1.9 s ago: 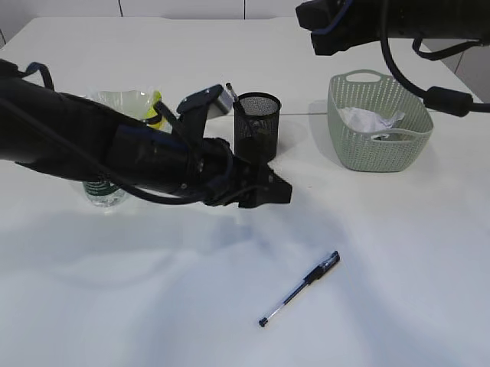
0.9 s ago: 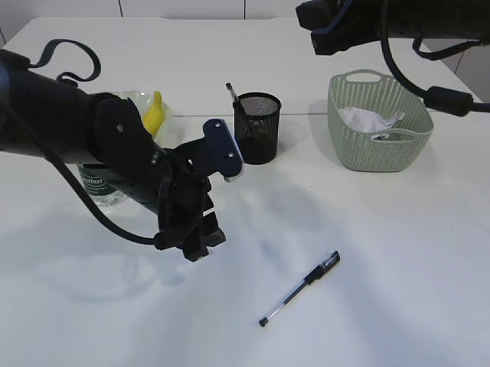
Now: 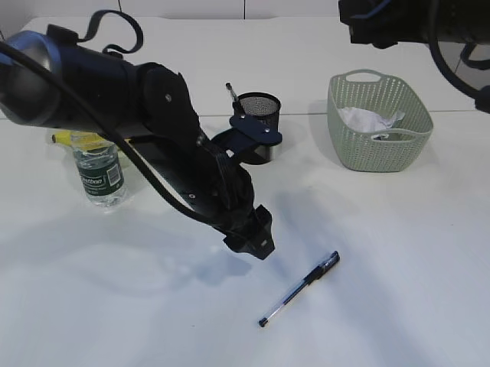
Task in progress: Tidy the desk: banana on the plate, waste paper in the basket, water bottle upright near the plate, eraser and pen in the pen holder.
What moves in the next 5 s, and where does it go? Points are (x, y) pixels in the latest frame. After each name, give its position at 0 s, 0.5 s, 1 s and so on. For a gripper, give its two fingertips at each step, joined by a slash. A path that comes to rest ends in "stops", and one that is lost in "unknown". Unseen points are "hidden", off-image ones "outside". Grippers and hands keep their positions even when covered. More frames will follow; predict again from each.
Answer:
black and clear gel pen: (300, 289) (300, 289) (300, 289) (300, 289) (300, 289) (300, 289) (300, 289) (301, 288) (301, 287) (307, 247) (302, 207)
robot's left gripper: (245, 228)/(268, 251) (274, 259)/(297, 286) (282, 270)/(307, 296) (283, 277)/(308, 304) (289, 282)/(311, 306) (275, 286)/(297, 311) (270, 308)/(288, 329) (263, 309)/(273, 322) (262, 307)/(264, 311) (272, 277)/(275, 280) (266, 231)/(269, 234)
robot's right gripper: (341, 13)/(367, 2) (370, 45)/(397, 35) (388, 54)/(417, 43) (388, 53)/(417, 42) (388, 53)/(417, 42) (388, 53)/(417, 42) (388, 53)/(417, 42) (392, 54)/(421, 43) (392, 54)/(421, 43) (392, 54)/(421, 43) (384, 50)/(413, 44)

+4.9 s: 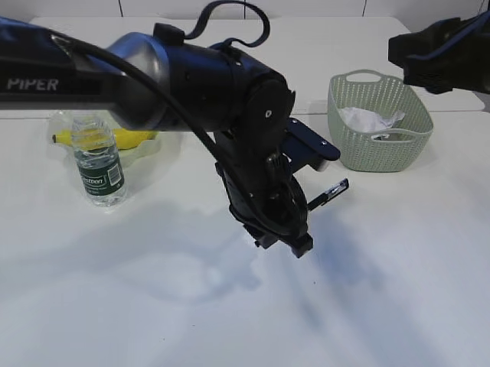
black and clear gel pen: (302, 213) (297, 171) (279, 119) (274, 89) (272, 67) (282, 64) (292, 65) (298, 62) (298, 61) (299, 61) (313, 64)
robot's left gripper: (267, 236)/(269, 239) (259, 198)/(262, 200) (243, 154)/(246, 156) (240, 134)/(243, 136) (232, 125)/(236, 127) (252, 125)/(256, 127) (261, 127)/(265, 129) (263, 127)/(267, 129) (263, 127)/(267, 129) (256, 122)/(277, 133) (231, 137)/(265, 161)
robot's right gripper: (387, 51)/(416, 43) (375, 45)/(402, 45) (360, 36)/(389, 49) (327, 47)/(352, 63) (313, 42)/(332, 60) (295, 27)/(311, 42) (307, 20)/(322, 34) (313, 25)/(316, 27) (313, 25)/(315, 27) (313, 25)/(315, 27) (321, 30)/(324, 31)

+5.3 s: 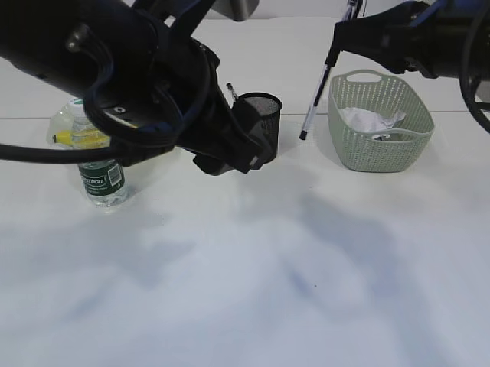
black and clear gel pen: (328, 67) (323, 66) (296, 60) (270, 57) (258, 66) (257, 83) (256, 113) (262, 115) stops
robot's left gripper: (226, 129)/(260, 154) (222, 130)/(256, 156) (216, 126)/(248, 155) (177, 114)/(209, 137) (160, 107)/(192, 129) (159, 107)/(191, 128) (157, 110)/(189, 132) (155, 110)/(187, 132) (134, 115)/(167, 138) (81, 106)/(118, 131) outside/(6, 118)
robot's right gripper: (337, 37)/(340, 37) (324, 42)/(327, 41) (296, 41)/(299, 40) (265, 37)/(268, 36) (253, 52)/(256, 51) (254, 58)/(257, 56) (248, 61)/(263, 53) (248, 90)/(260, 78) (282, 105)/(295, 94) (352, 111)/(372, 103) (392, 68)/(418, 61)

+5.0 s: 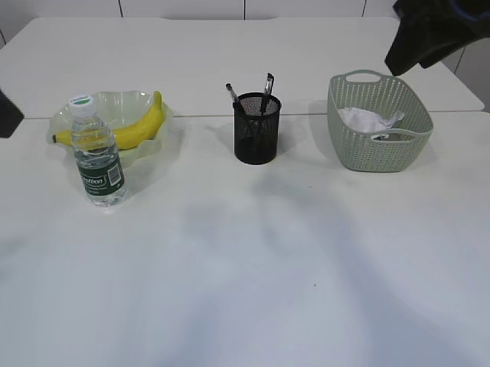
robot's left gripper: outside/(6, 118) outside stops
robot's right gripper: (392, 68)/(418, 61) (475, 114)/outside outside outside stops

